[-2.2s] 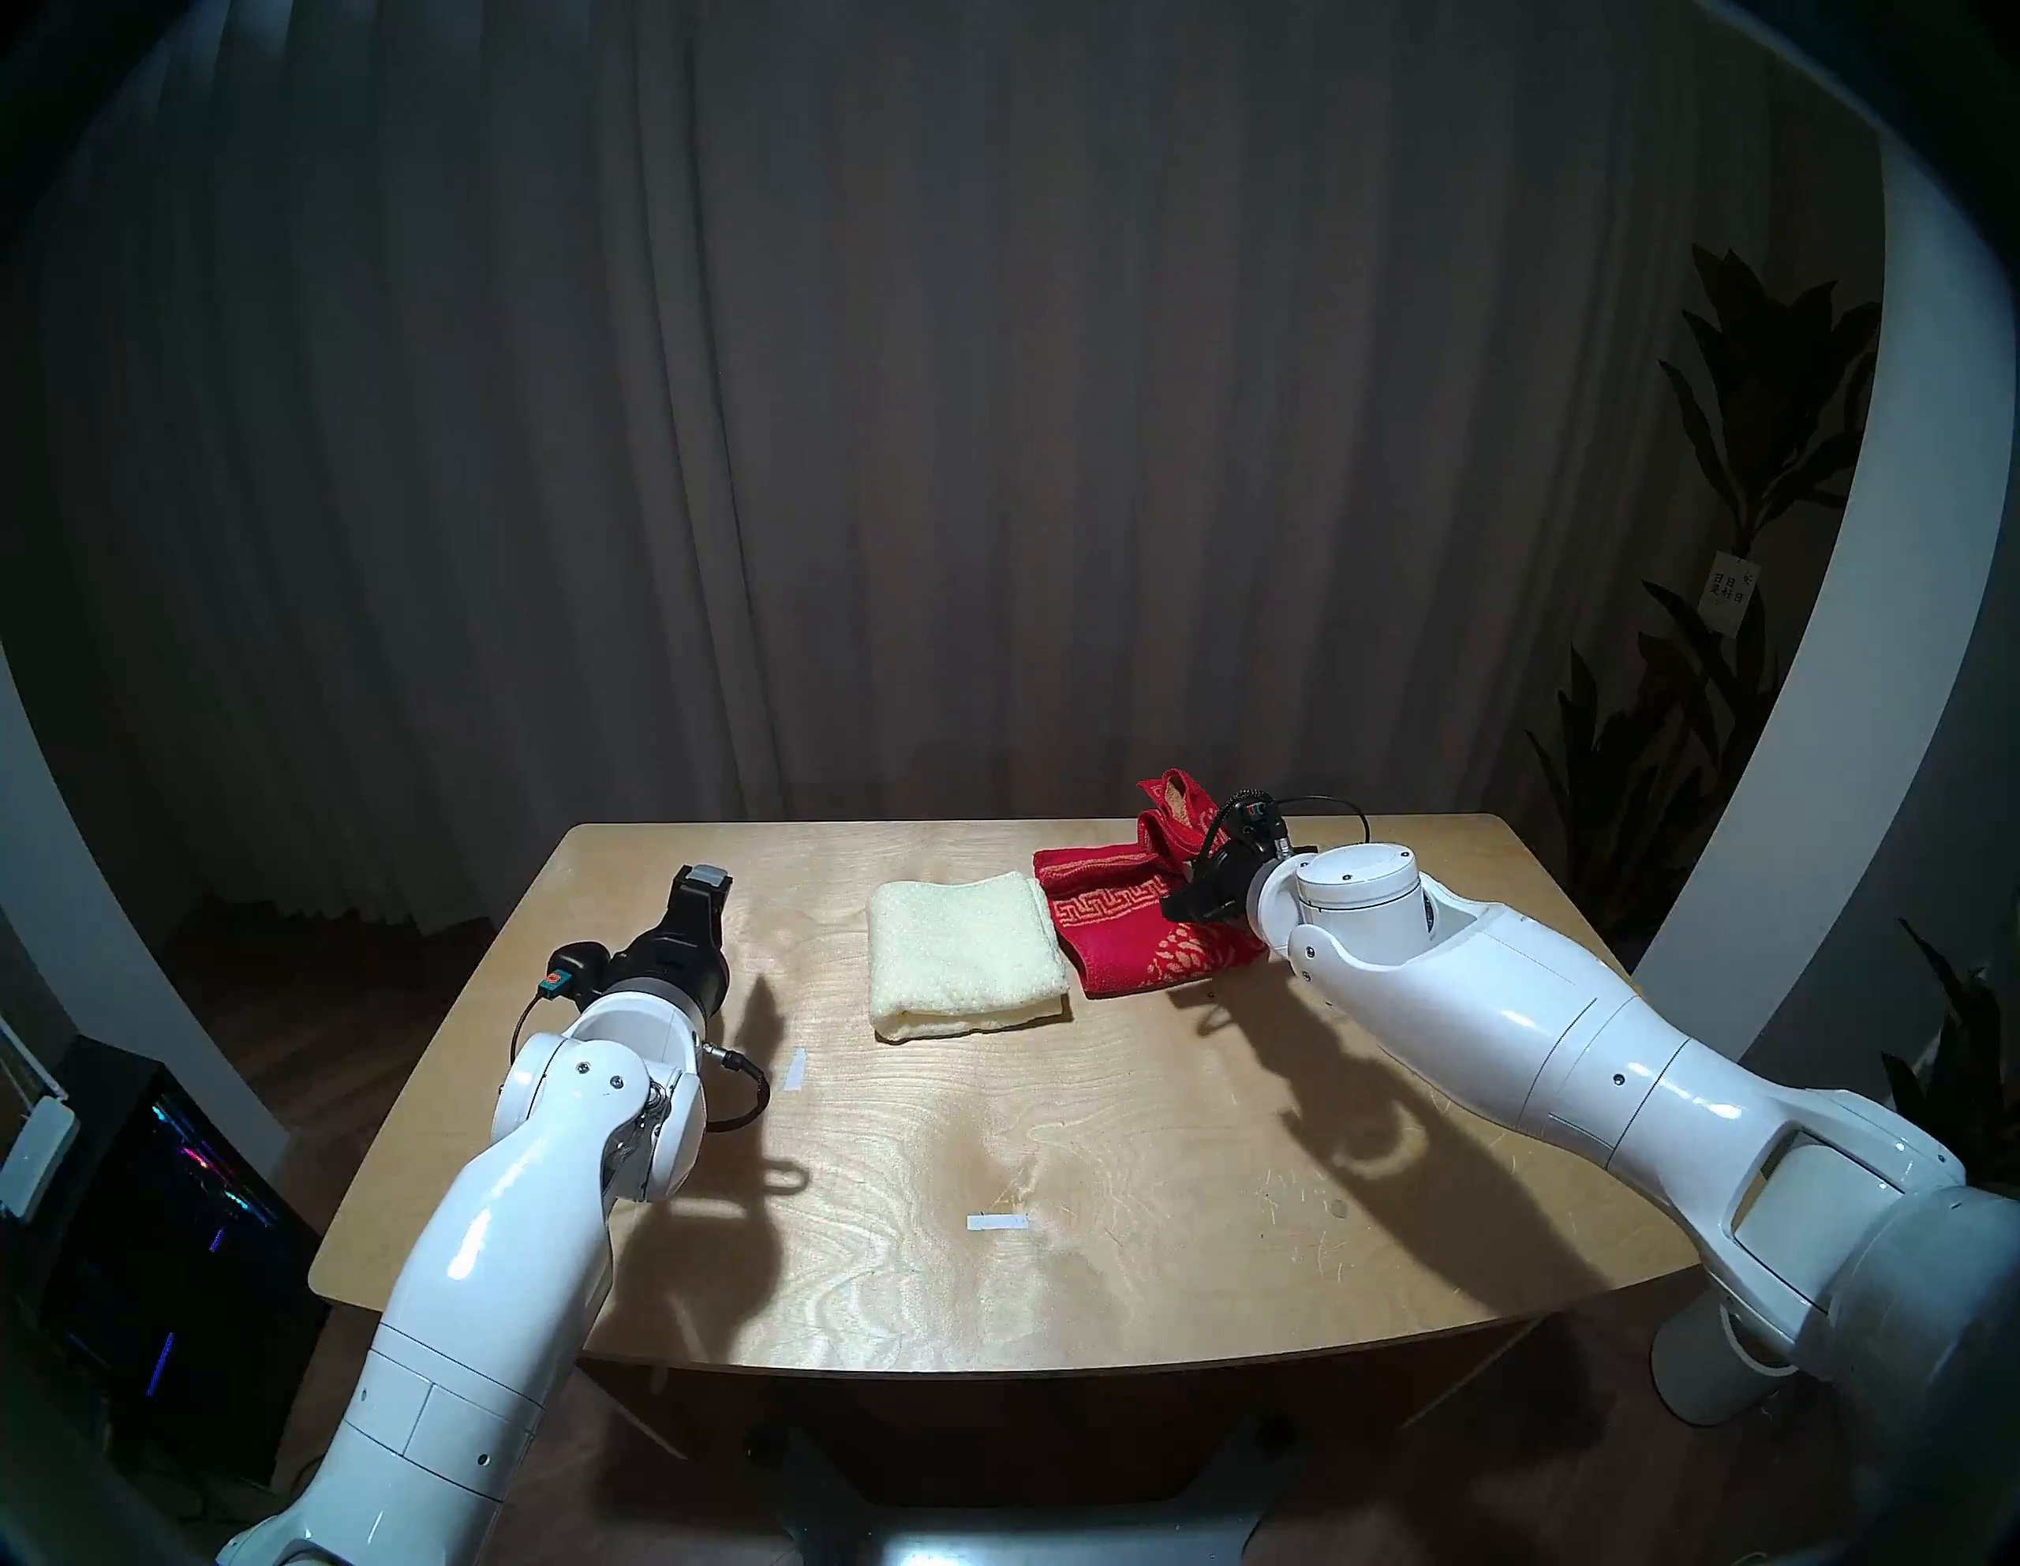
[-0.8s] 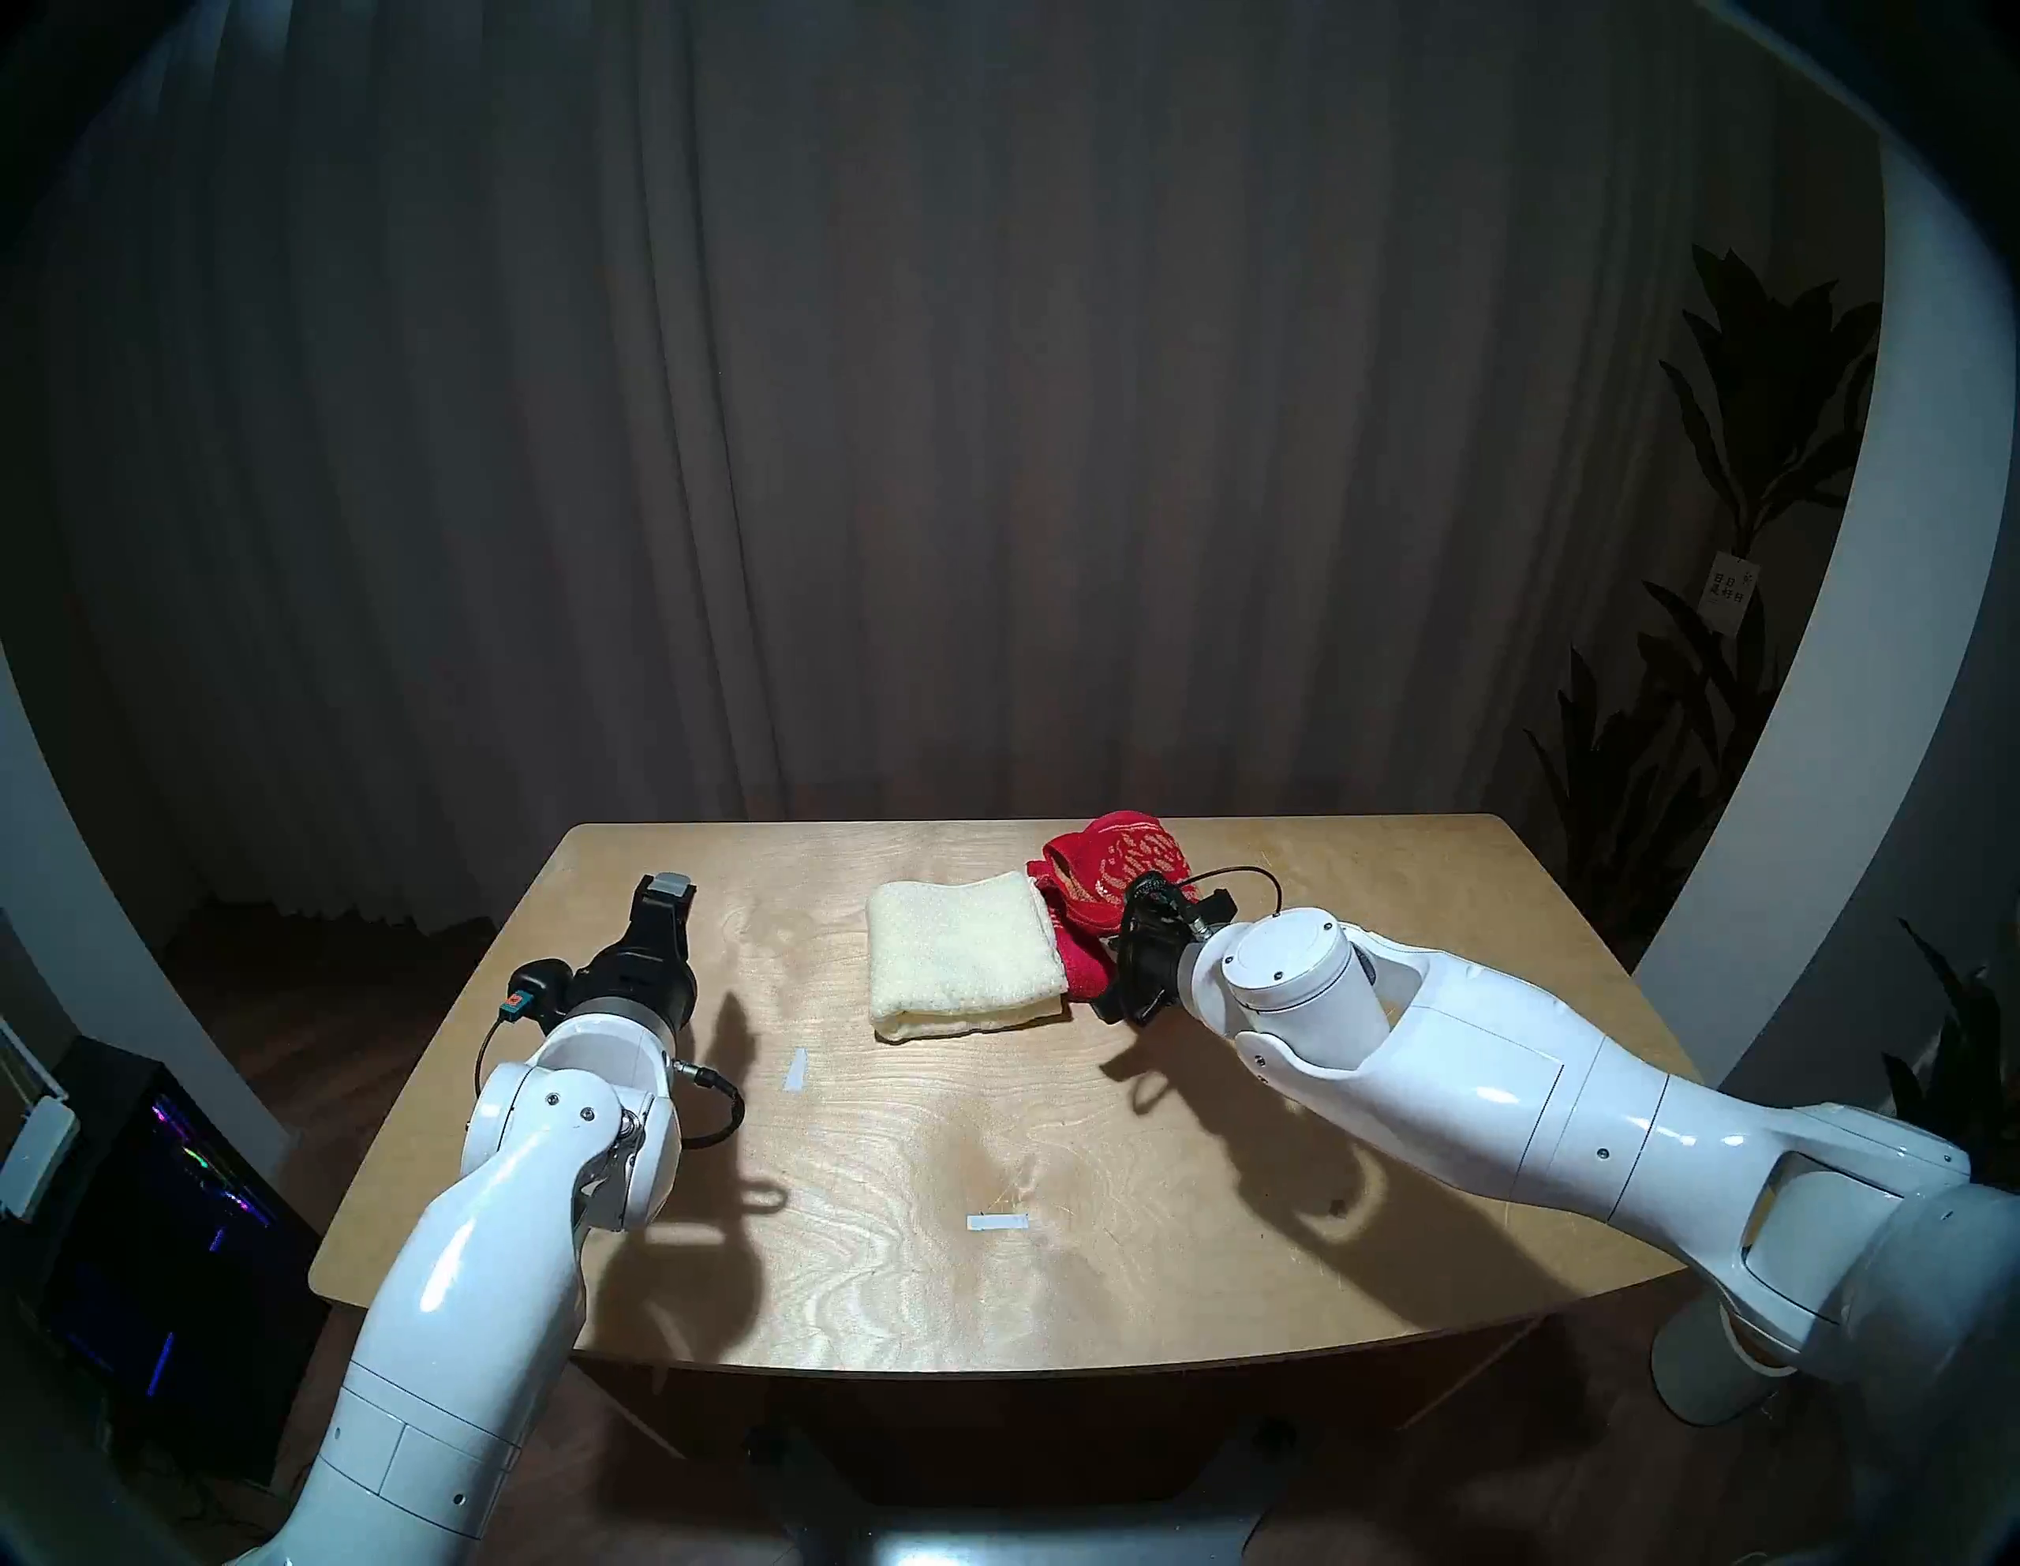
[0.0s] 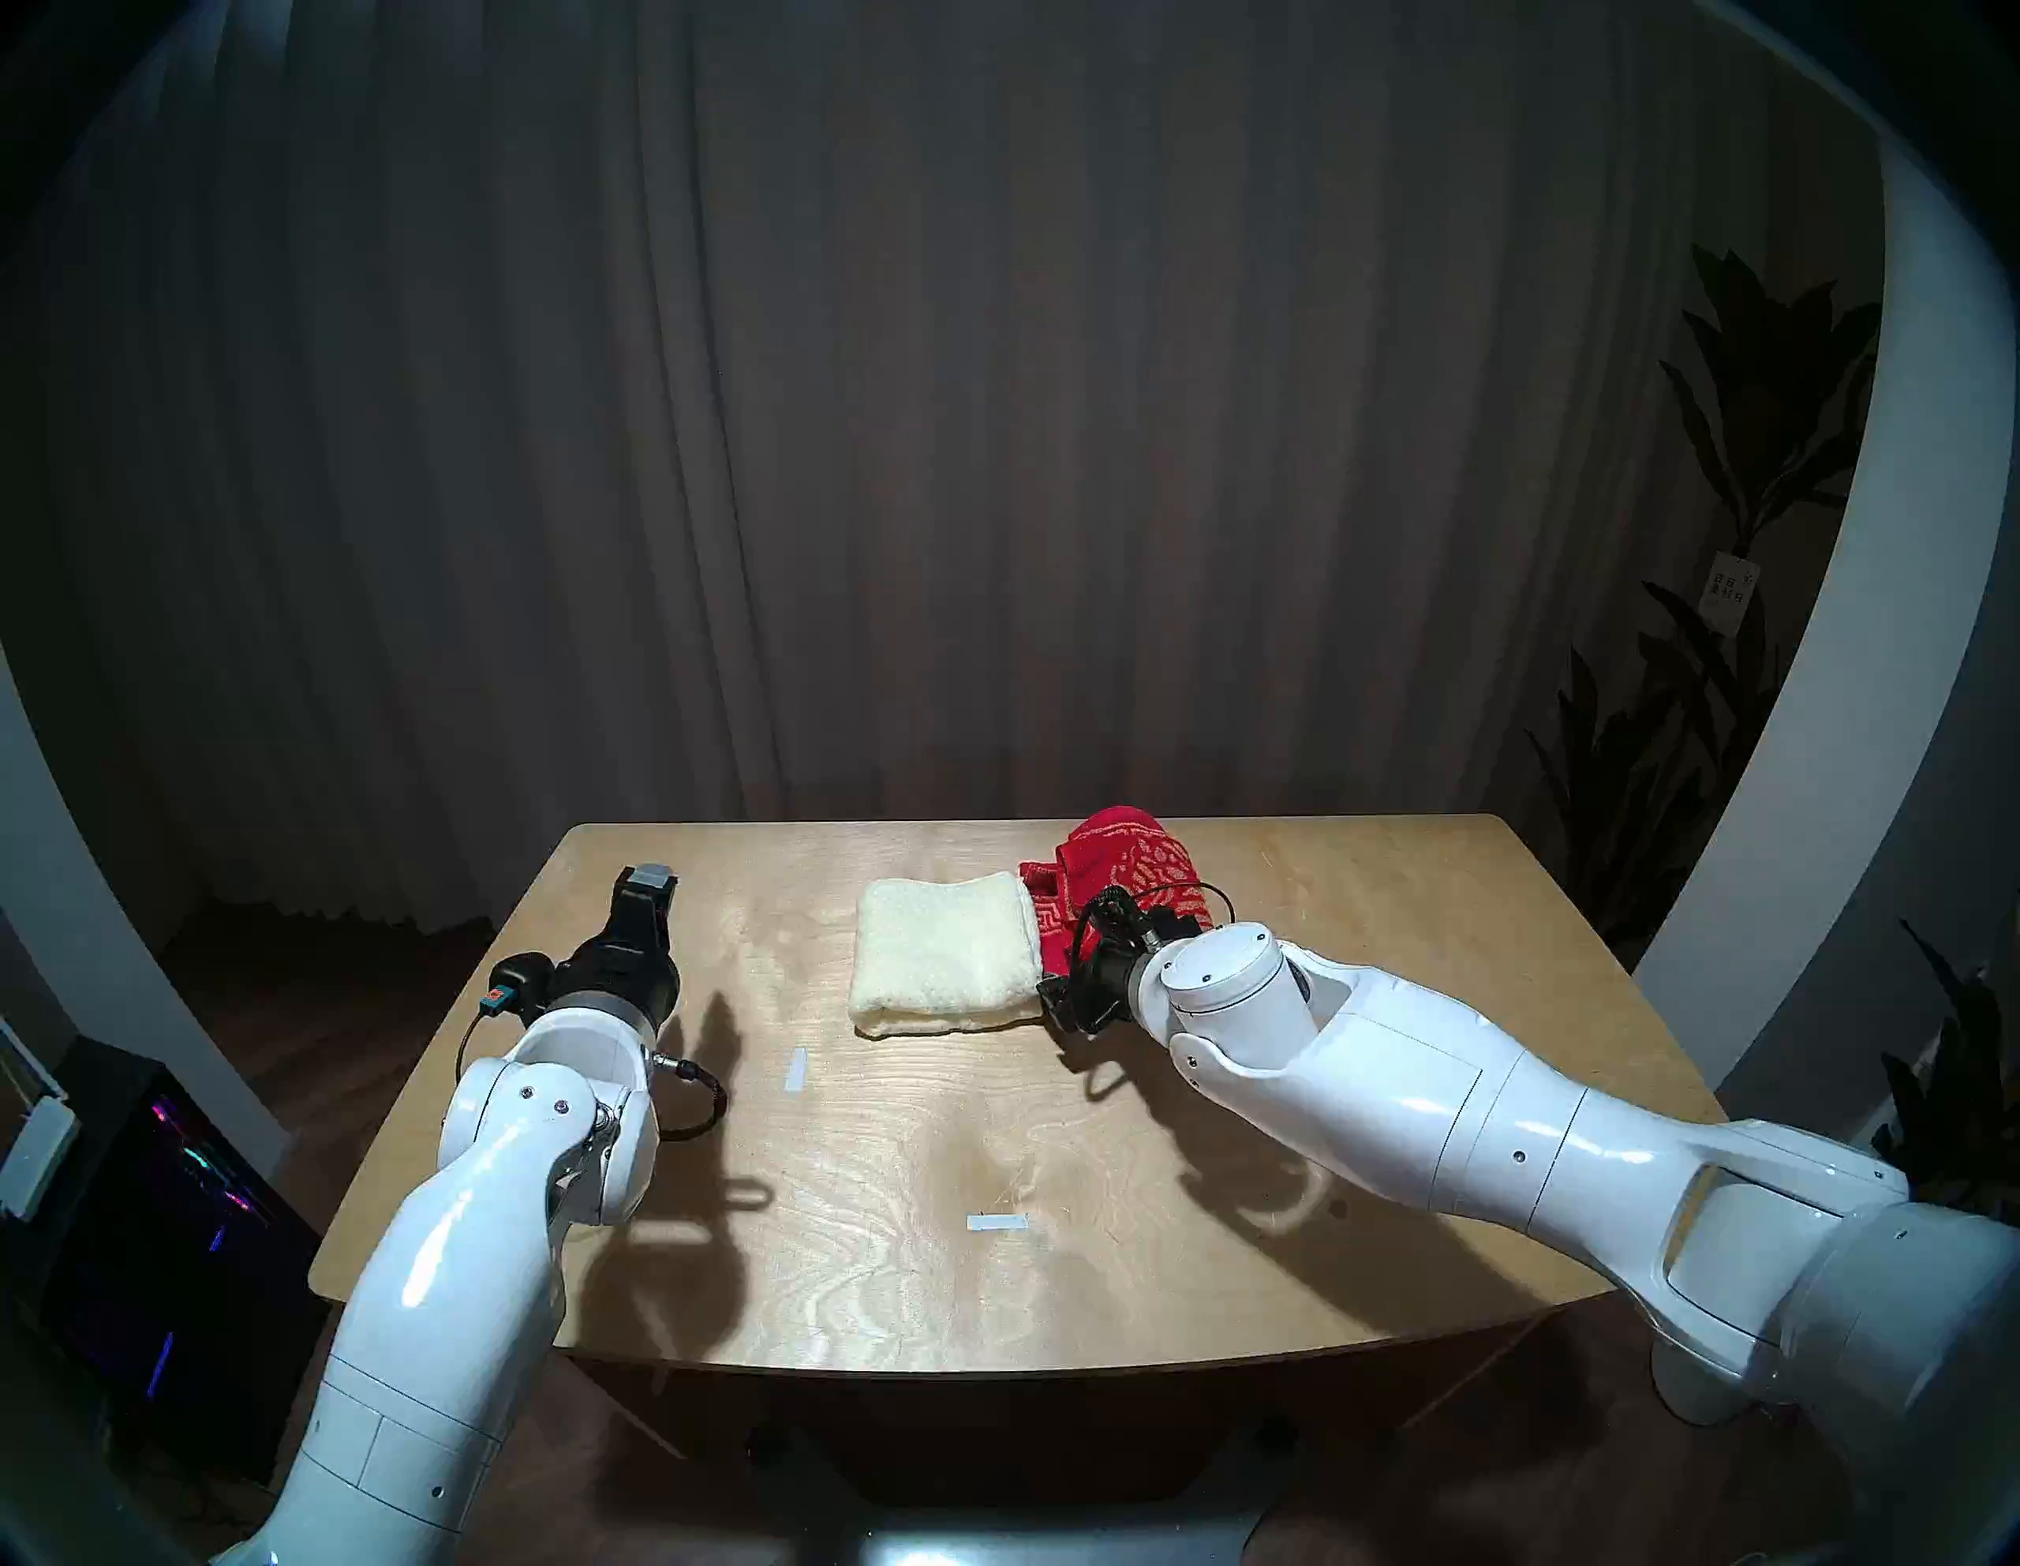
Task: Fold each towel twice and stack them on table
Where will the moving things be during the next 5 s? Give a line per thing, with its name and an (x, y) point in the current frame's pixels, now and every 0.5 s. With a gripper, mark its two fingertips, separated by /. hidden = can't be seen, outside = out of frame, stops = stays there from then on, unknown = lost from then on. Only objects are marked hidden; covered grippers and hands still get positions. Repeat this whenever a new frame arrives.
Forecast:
robot's left gripper: (651, 951)/(666, 872) (652, 948)/(668, 870) (665, 941)/(682, 863) (698, 939)/(719, 862) (787, 910)/(811, 834) (910, 928)/(927, 847) (998, 942)/(1029, 865) (980, 979)/(1008, 900) (1064, 981)/(1084, 894) (1054, 1000)/(1074, 918) (1101, 1024)/(1118, 943)
robot's right gripper: (1098, 938)/(1056, 966) (1096, 941)/(1034, 986) (1091, 947)/(1037, 1005) (1095, 955)/(1045, 1020) (1186, 914)/(1124, 957) (1288, 950)/(1222, 959) (1329, 975)/(1273, 949) (1333, 976)/(1304, 917) (1325, 997)/(1315, 922) (1306, 1003)/(1297, 930) (1302, 1000)/(1295, 927)

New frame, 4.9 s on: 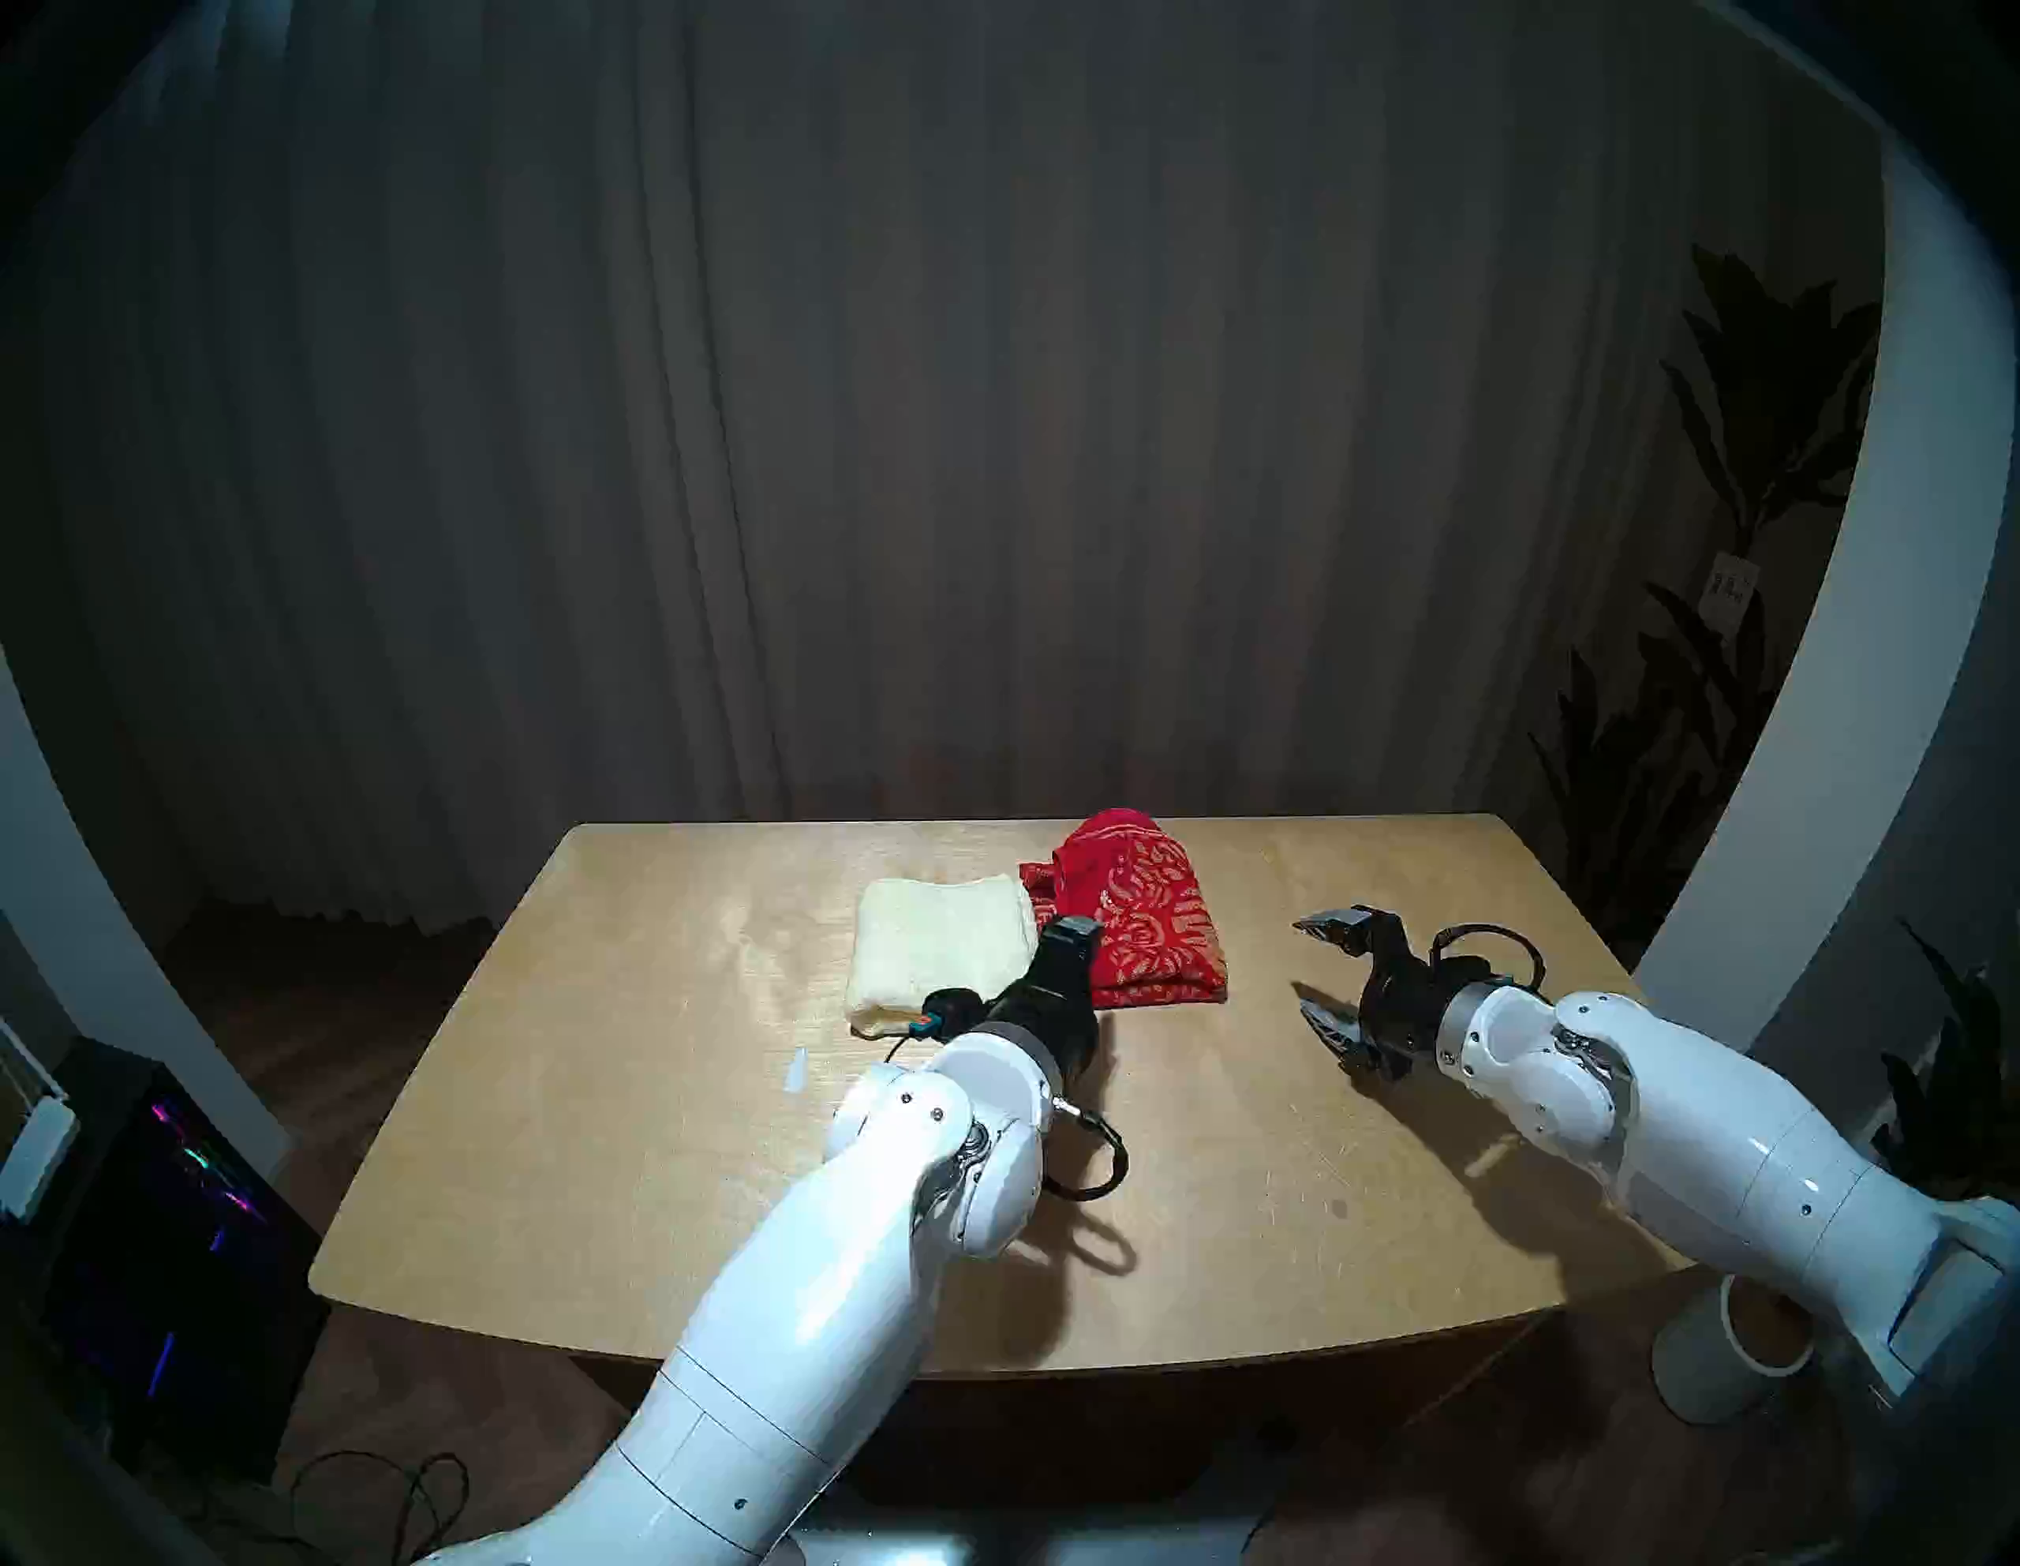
robot's left gripper: (1087, 1014)/(1103, 932) (1103, 1023)/(1122, 944) (1079, 1032)/(1095, 954) (1077, 1015)/(1097, 942) (1075, 998)/(1094, 928) (1081, 989)/(1104, 925) (1088, 983)/(1114, 922) (1096, 977)/(1122, 921) (1106, 960)/(1119, 935) (1114, 945)/(1116, 944) (1131, 947)/(1132, 945)
robot's right gripper: (1299, 998)/(1292, 925) (1294, 993)/(1286, 921) (1264, 984)/(1255, 913) (1245, 978)/(1234, 907) (1221, 969)/(1209, 898) (1212, 972)/(1195, 902) (1200, 963)/(1180, 896) (1184, 969)/(1164, 913) (1175, 953)/(1165, 924) (1186, 918)/(1184, 910) (1199, 895)/(1198, 889)

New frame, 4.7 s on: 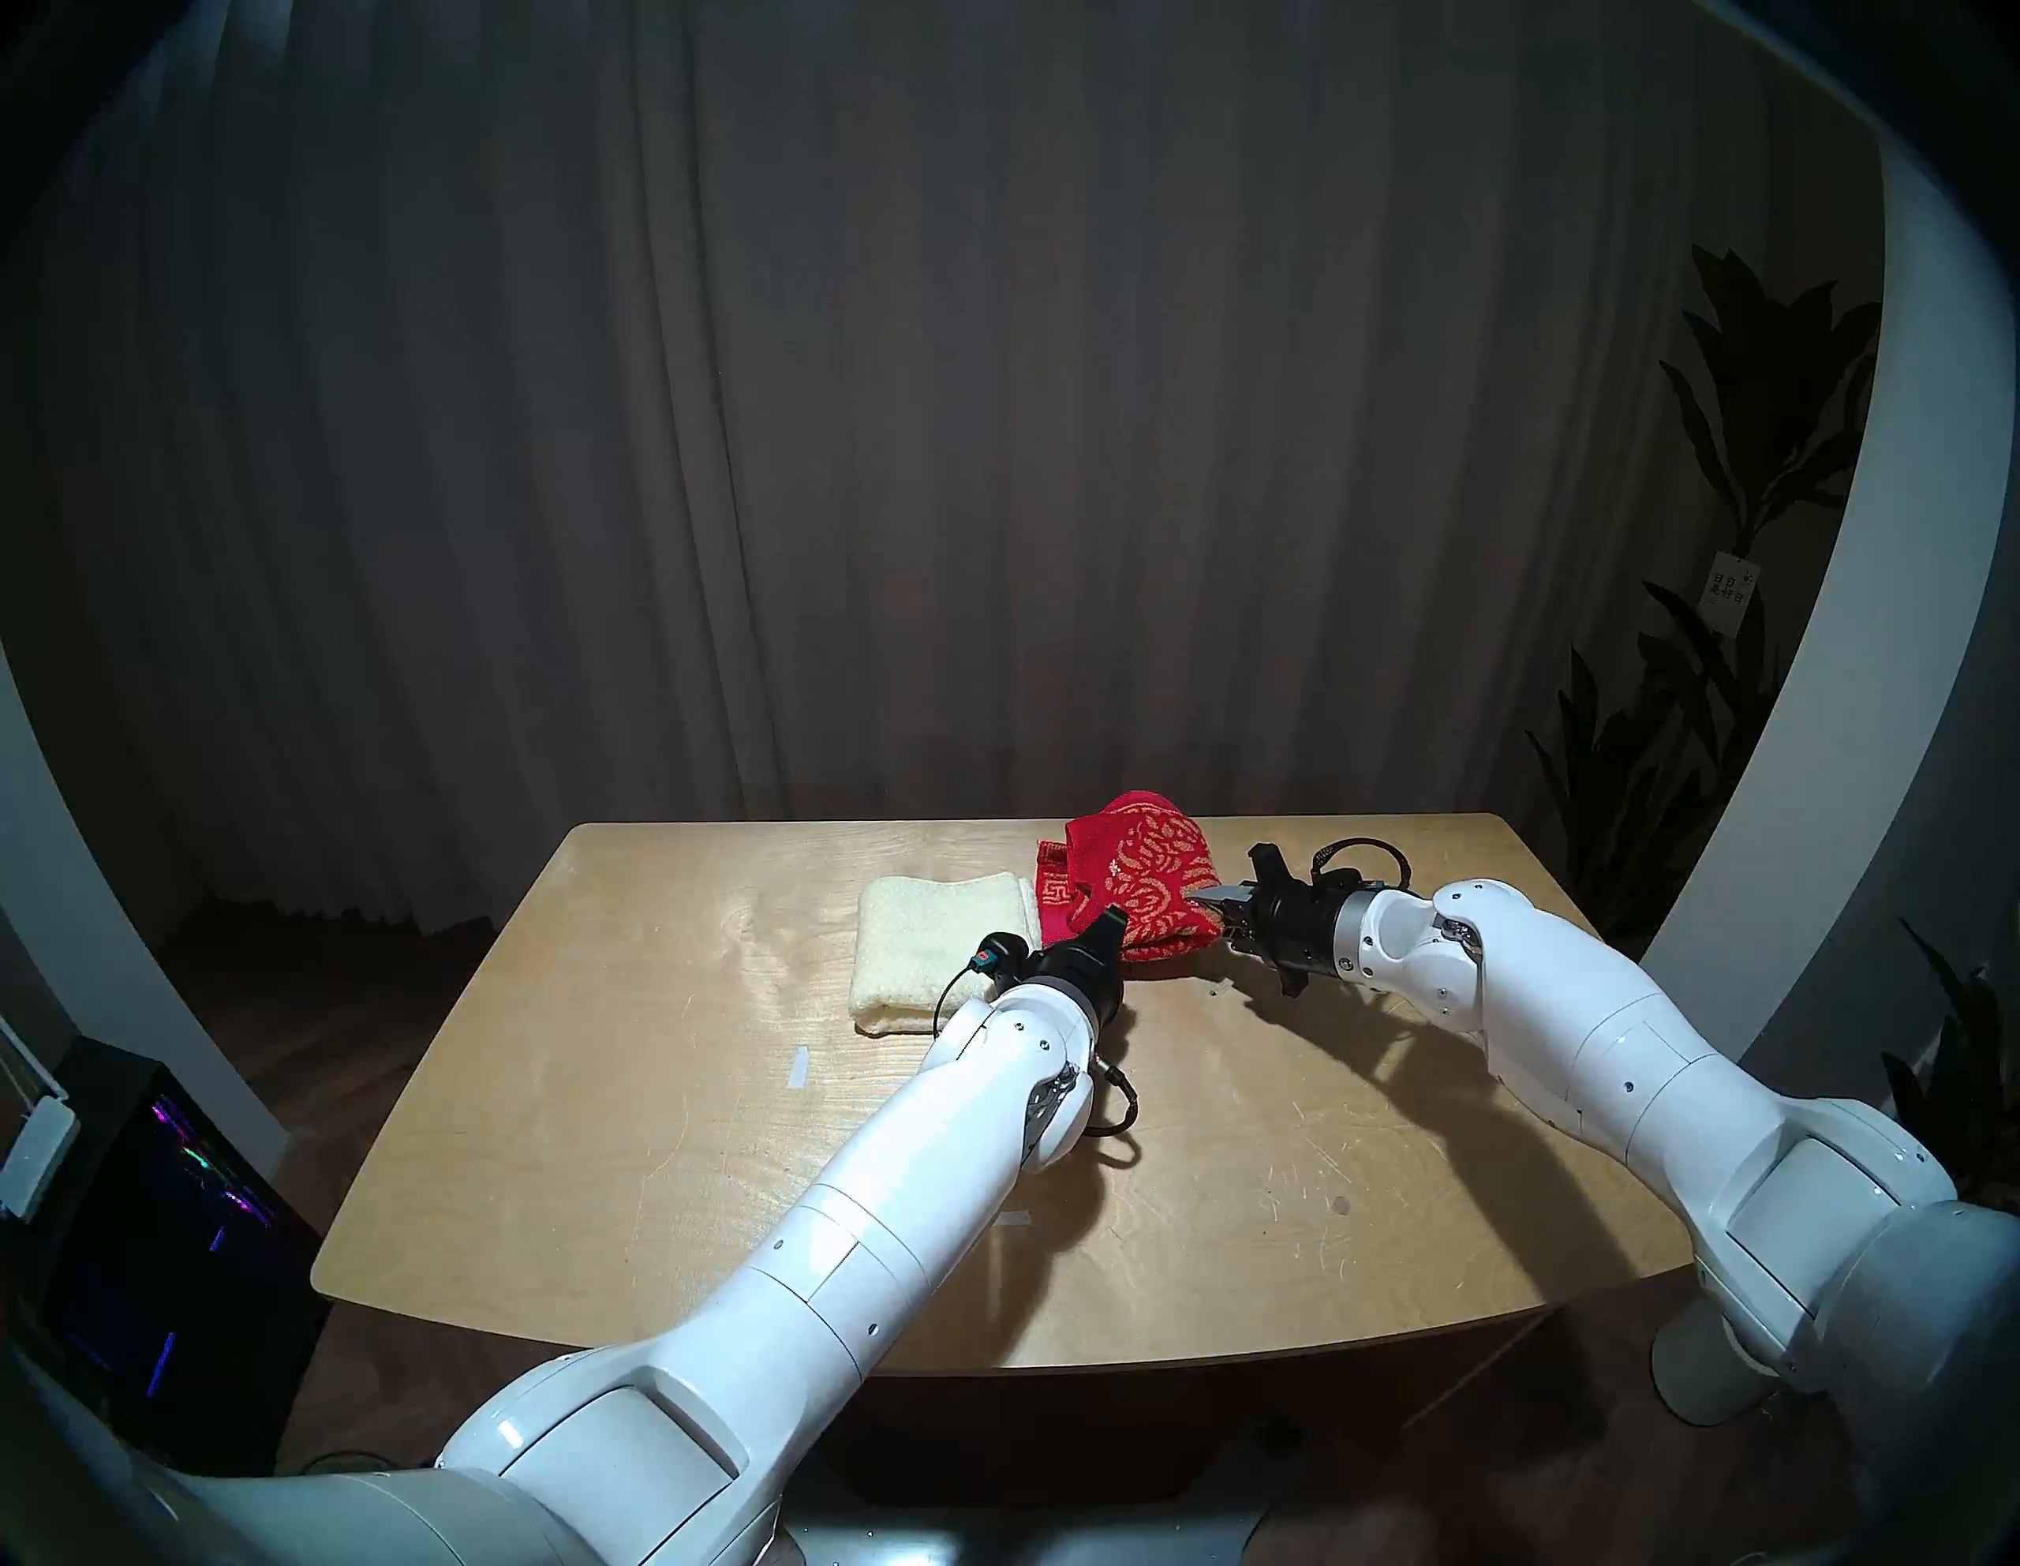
red patterned towel: (1130, 884) (1146, 878) (1149, 864) (1143, 851) (1126, 835) (1099, 814) (1069, 792) (1035, 787) (998, 795) (962, 802) (946, 827)
robot's left gripper: (1114, 944)/(1115, 942) (1135, 940)/(1137, 938) (1126, 914)/(1127, 912) (1120, 893)/(1122, 891) (1094, 874)/(1095, 872) (1052, 852)/(1053, 850) (1020, 826)/(1021, 824) (987, 794)/(989, 793) (957, 782)/(958, 780) (905, 789)/(907, 787) (875, 850)/(876, 848)
robot's right gripper: (1188, 908)/(1186, 900) (1207, 890)/(1205, 885) (1209, 878)/(1207, 873) (1208, 857)/(1207, 852) (1189, 839)/(1188, 834) (1159, 821)/(1158, 816) (1133, 798)/(1132, 793) (1107, 768)/(1106, 763) (1080, 759)/(1079, 754) (1030, 774)/(1029, 769) (992, 832)/(990, 828)

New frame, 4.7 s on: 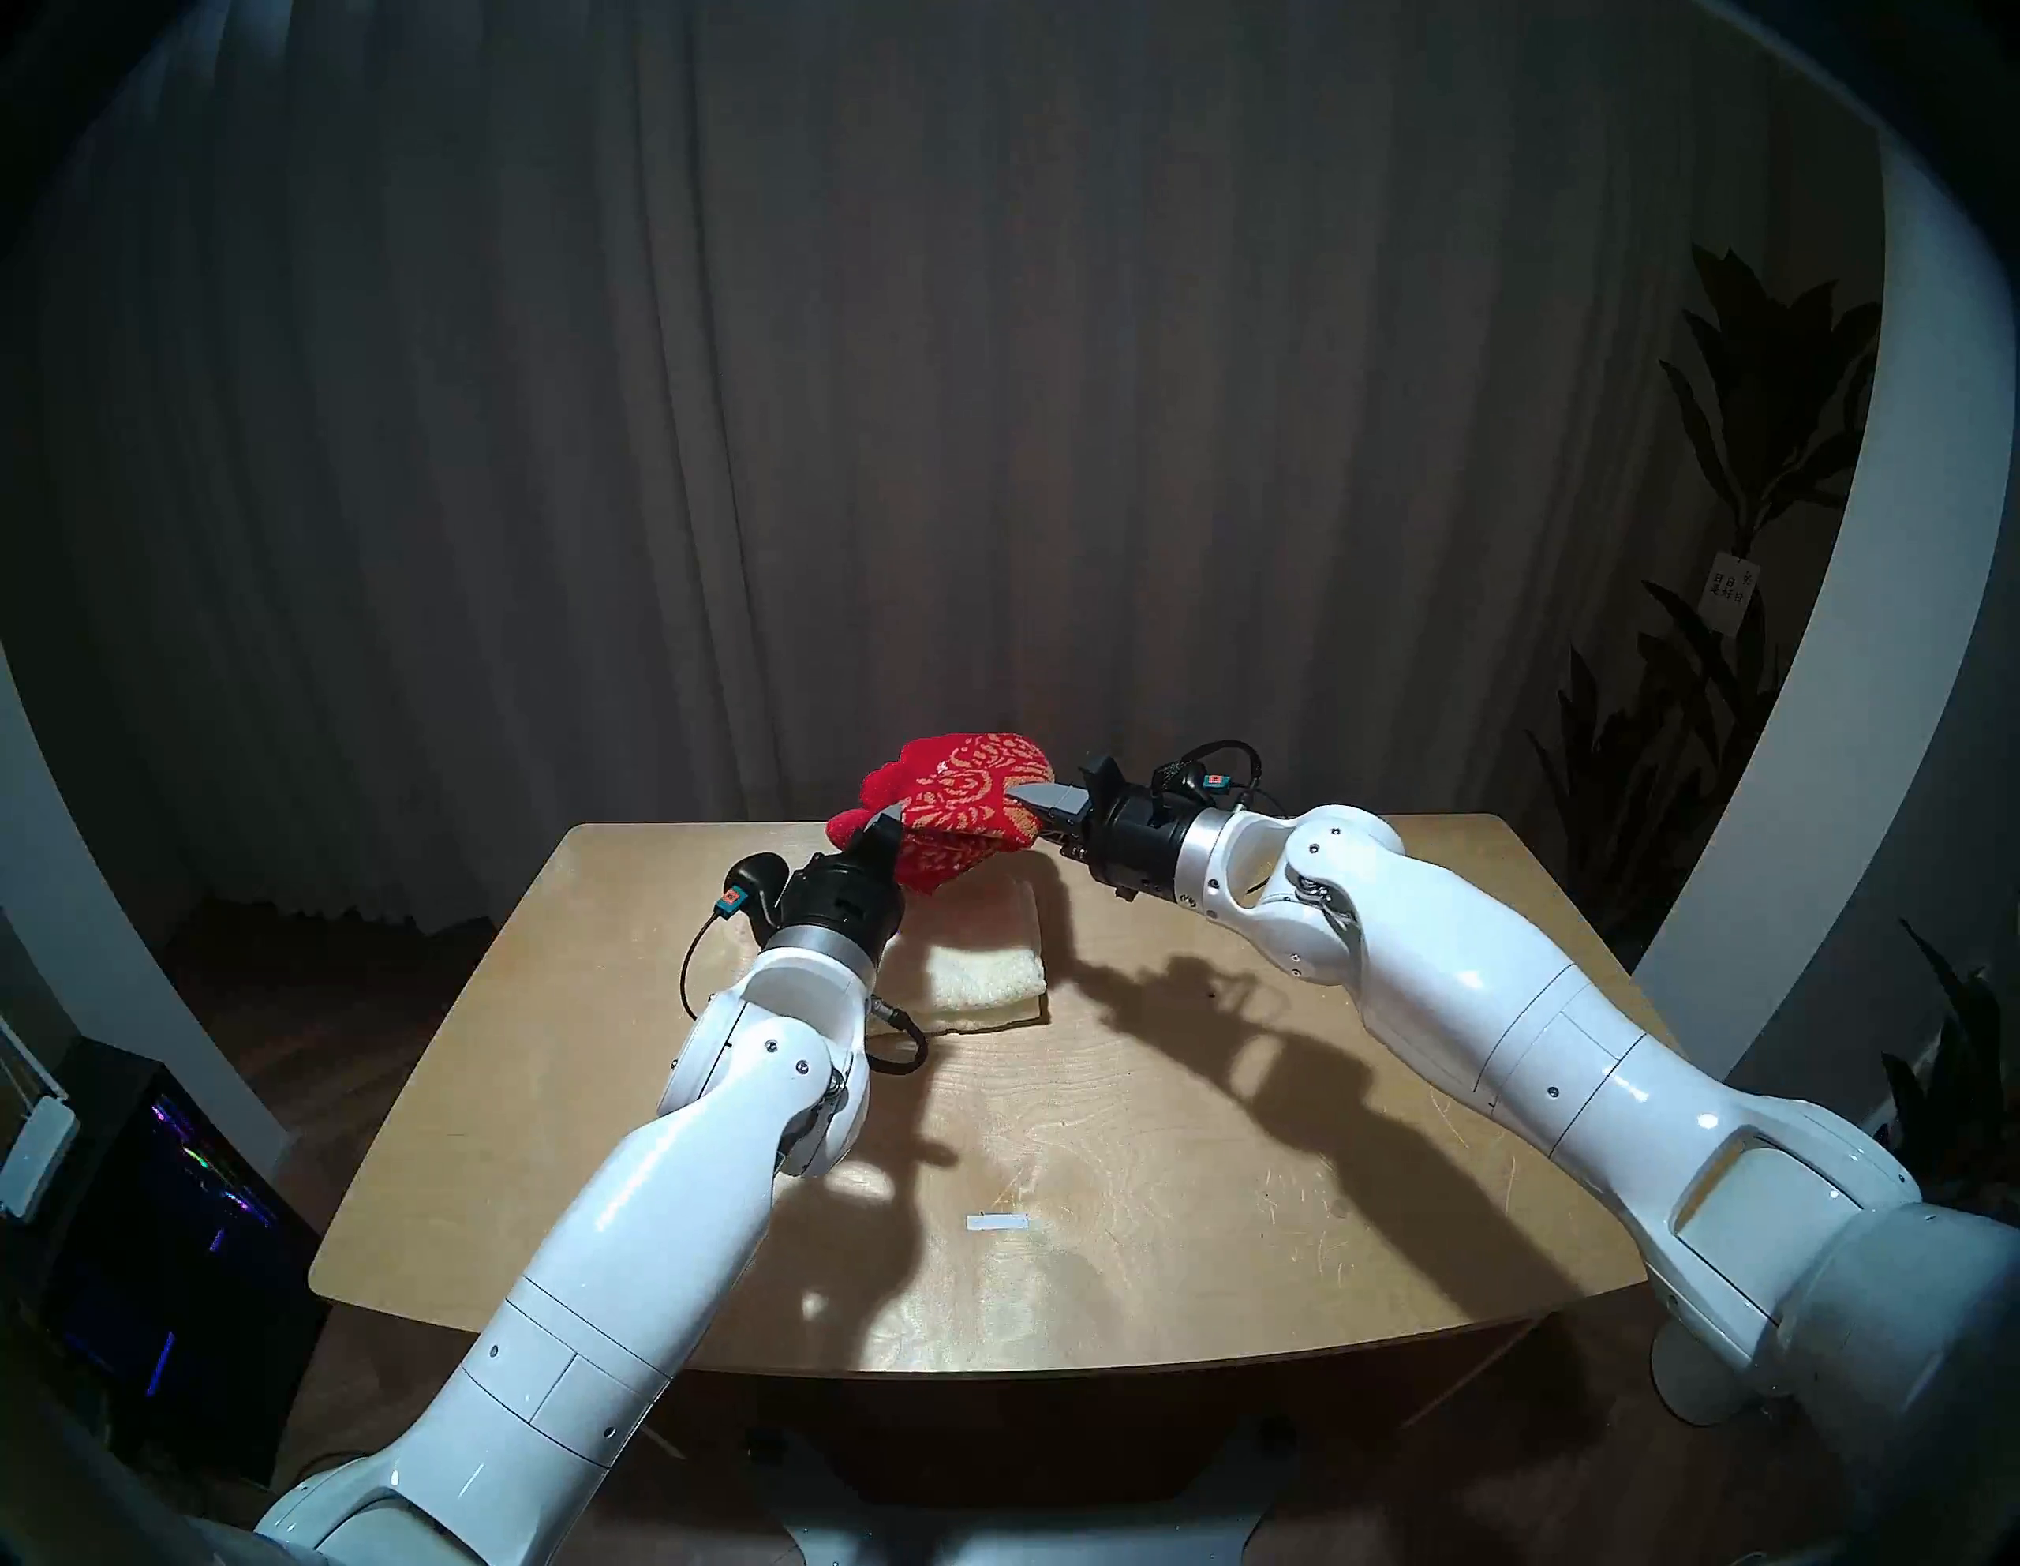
red patterned towel: (947, 805) (946, 842) (944, 880) (942, 894) stops
robot's left gripper: (890, 817)/(891, 815) (873, 872)/(874, 870) (897, 929)/(898, 928) (900, 964)/(901, 962) (893, 969)/(894, 967) (888, 966)/(889, 964) (867, 987)/(906, 919) (810, 978)/(862, 913) (714, 912)/(787, 866) (659, 858)/(749, 841) (676, 828)/(769, 837)
robot's right gripper: (1010, 800)/(1009, 796) (988, 848)/(986, 844) (1005, 882)/(1003, 878) (1009, 933)/(1006, 929) (1015, 941)/(1012, 937) (1045, 955)/(1019, 931) (1070, 943)/(1015, 892) (1123, 917)/(1061, 877) (1218, 866)/(1146, 848) (1251, 824)/(1173, 824) (1317, 782)/(1235, 781)

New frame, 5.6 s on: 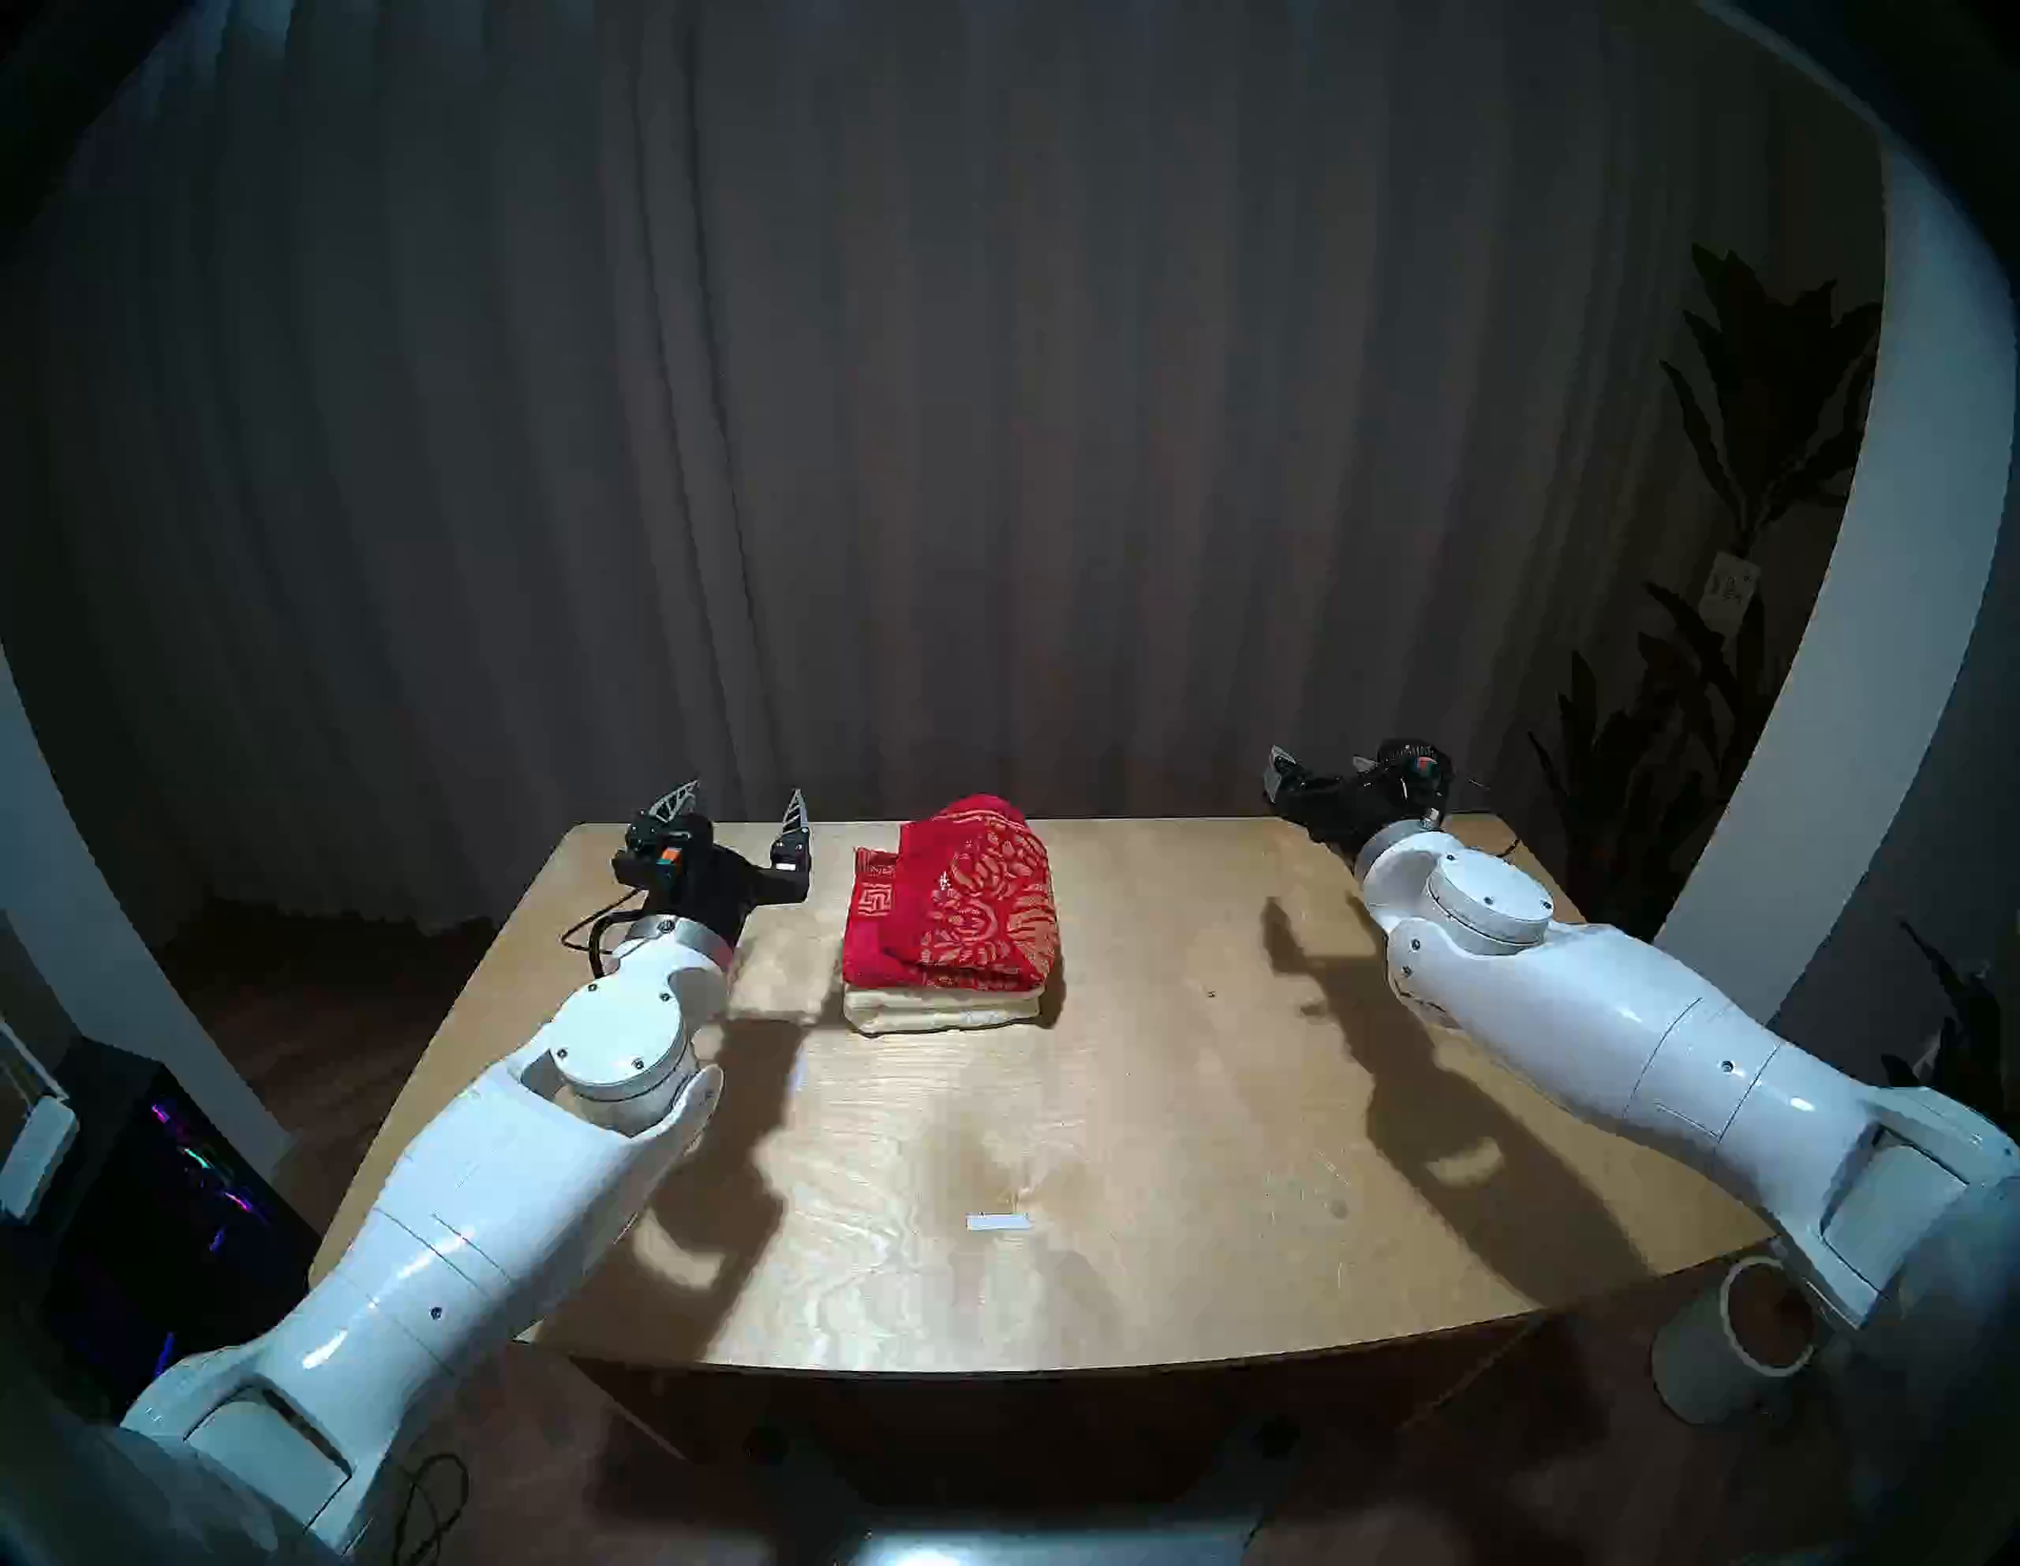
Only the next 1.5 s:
robot's left gripper: (703, 786)/(793, 796) (702, 768)/(787, 774) (714, 753)/(797, 758) (703, 739)/(788, 744)

